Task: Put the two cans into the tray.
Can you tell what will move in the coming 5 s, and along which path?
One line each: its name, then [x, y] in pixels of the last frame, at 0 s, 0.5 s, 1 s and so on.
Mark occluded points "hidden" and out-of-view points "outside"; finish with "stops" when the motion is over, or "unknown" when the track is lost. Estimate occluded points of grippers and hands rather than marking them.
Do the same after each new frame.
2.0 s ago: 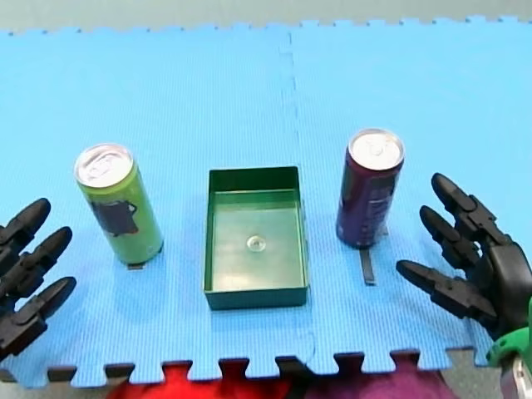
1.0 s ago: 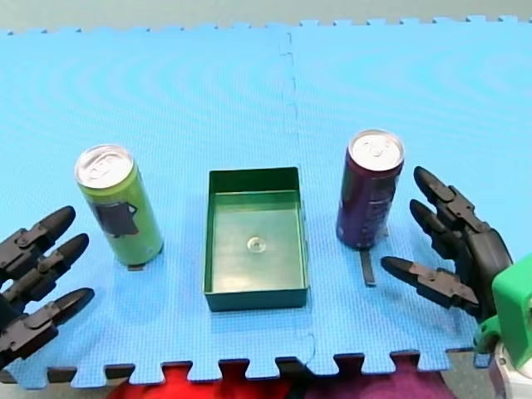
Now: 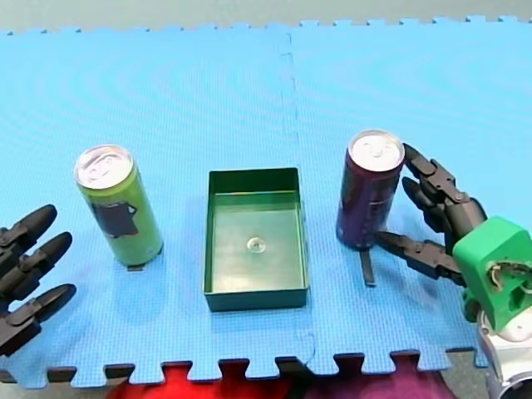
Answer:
purple can: [368, 189] [368, 189] [368, 189] [368, 189] [368, 189] [367, 188] [363, 187] [363, 186] [367, 185] [370, 177] [372, 164]
robot's left hand: [57, 257] [56, 258] [55, 255] [55, 254] [55, 254] [54, 253] [52, 254] [49, 255] [44, 256] [41, 252] [45, 251]
robot's right hand: [388, 208] [378, 207] [379, 199] [376, 189] [374, 186] [365, 187] [359, 190] [344, 193] [346, 193] [346, 191] [344, 170]

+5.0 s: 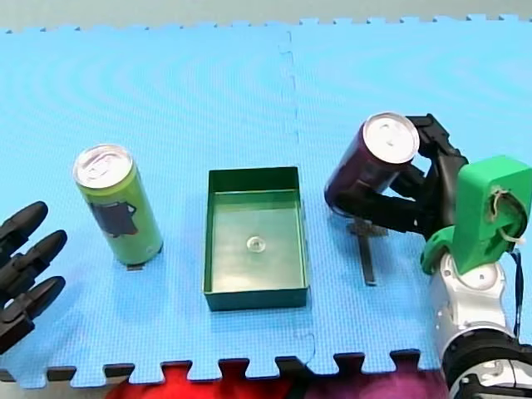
purple can: [372, 164] [369, 145] [358, 123] [326, 116] [291, 119] [260, 142] [245, 152] [242, 151] [248, 159] [253, 170] [263, 179]
robot's left hand: [45, 251] [53, 254] [55, 254] [56, 256] [53, 254] [54, 254] [52, 255] [52, 258] [46, 258] [42, 258] [42, 259]
robot's right hand: [344, 170] [345, 154] [334, 134] [296, 129] [264, 134] [240, 161] [230, 169] [225, 166] [229, 173] [238, 187] [251, 194]

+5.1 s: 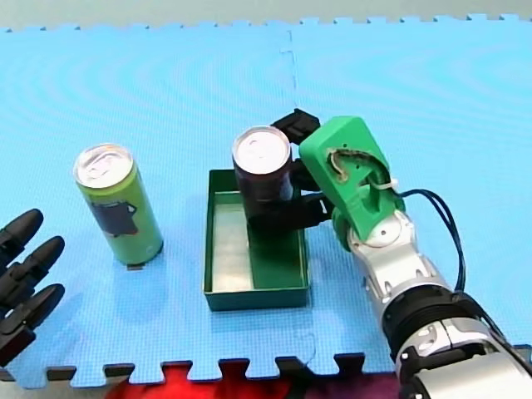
purple can: [264, 180] [274, 180] [280, 180] [280, 181] [273, 177] [265, 177] stops
robot's right hand: [253, 194] [260, 196] [265, 198] [263, 199] [263, 195] [262, 192] [262, 192] [278, 187] [297, 182] [304, 185] [356, 179]

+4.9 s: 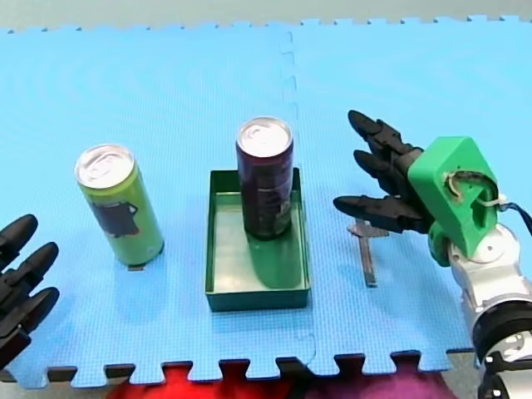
robot's left hand: [35, 262] [28, 263] [31, 250] [50, 247] [64, 256] [73, 265] [77, 259] [67, 245] [63, 234] [71, 224] [93, 205]
robot's right hand: [349, 175] [389, 192] [391, 217] [385, 220] [381, 221] [383, 219] [384, 219] [386, 219] [389, 217] stops

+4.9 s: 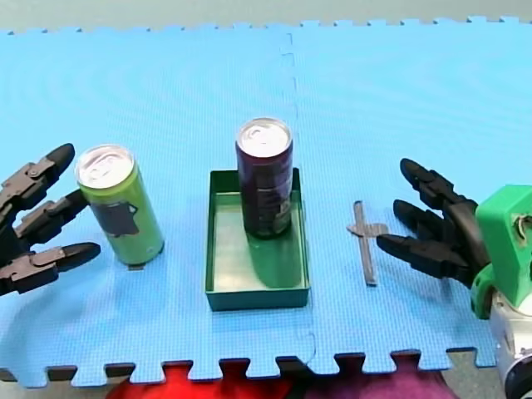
green can: [120, 204] [120, 204] [120, 204] [120, 204] [120, 204] [120, 204] [123, 202] [124, 202] [125, 203] [133, 196] [129, 187]
robot's left hand: [89, 209] [100, 197] [108, 197] [112, 201] [115, 201] [116, 199] [125, 195] [126, 195] [126, 197] [151, 192] [145, 177]
robot's right hand: [390, 216] [390, 216] [390, 216] [391, 215] [391, 214] [390, 212] [390, 215] [393, 214] [396, 213] [395, 214] [404, 211]

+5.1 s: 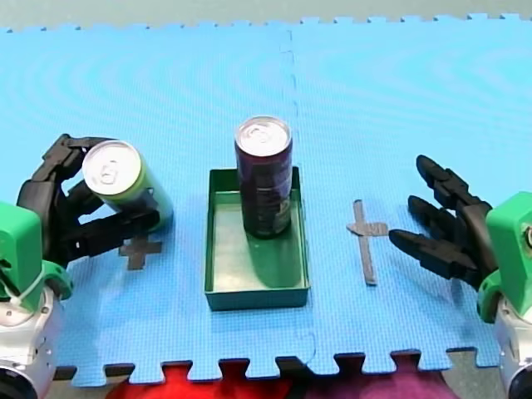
green can: [128, 185] [130, 185] [139, 188] [144, 200] [143, 192] [146, 173] [161, 155] [176, 160] [183, 160] [199, 167] [209, 182]
robot's left hand: [144, 177] [149, 177] [157, 181] [162, 195] [165, 188] [166, 166] [187, 143] [204, 155] [210, 159] [225, 166] [240, 179]
robot's right hand: [404, 211] [404, 210] [397, 213] [392, 213] [391, 213] stops

